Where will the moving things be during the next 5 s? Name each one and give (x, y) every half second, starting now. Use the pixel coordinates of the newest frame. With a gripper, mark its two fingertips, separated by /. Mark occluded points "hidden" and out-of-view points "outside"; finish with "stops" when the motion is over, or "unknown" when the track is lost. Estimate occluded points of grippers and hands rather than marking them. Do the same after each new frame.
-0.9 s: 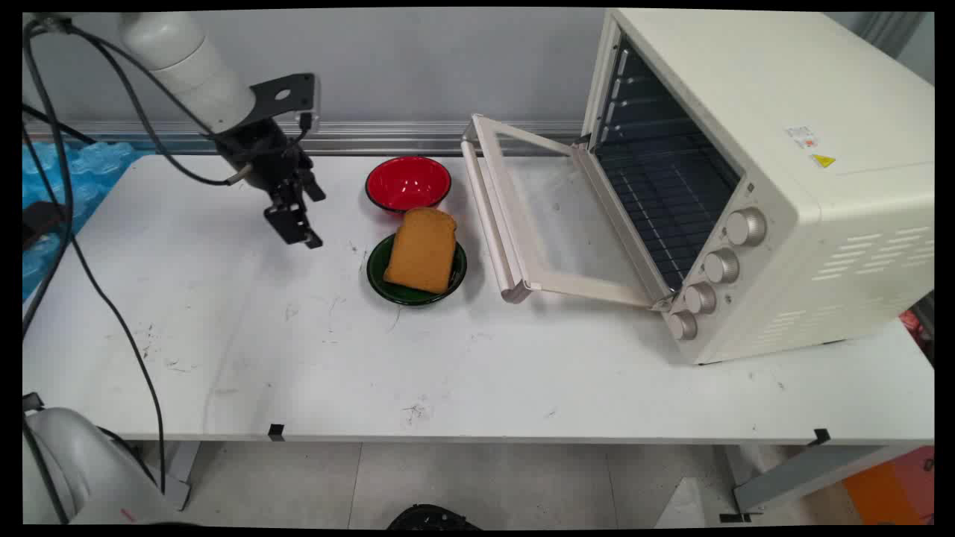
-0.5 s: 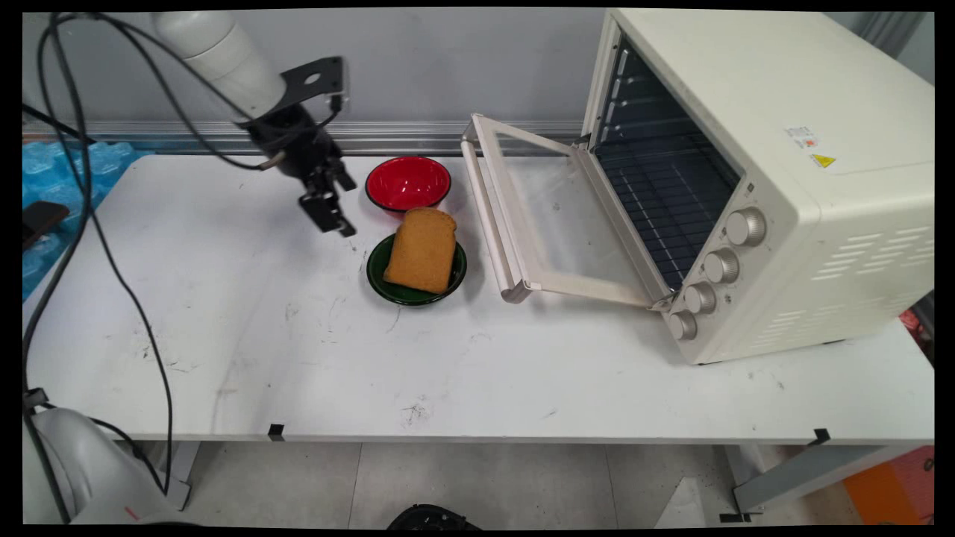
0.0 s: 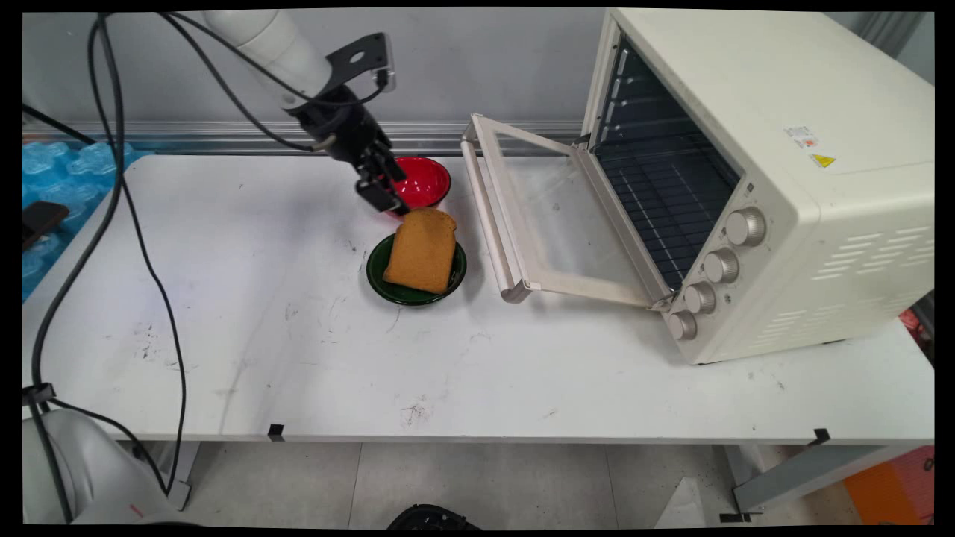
cream oven door with glass window: (555, 210) (555, 210) (555, 210) (555, 210) (555, 210) (555, 210) (556, 208) (562, 200) (574, 188) (591, 177) (641, 162)
black robot gripper: (403, 212)/(401, 178) (426, 205)/(431, 192) (442, 206)/(455, 204) (448, 214)/(466, 212) (455, 222)/(475, 218) (462, 227)/(479, 221) (468, 227)/(484, 222) (483, 213)/(496, 207) (501, 187)/(512, 182) (518, 160)/(530, 157) (540, 136)/(553, 133)

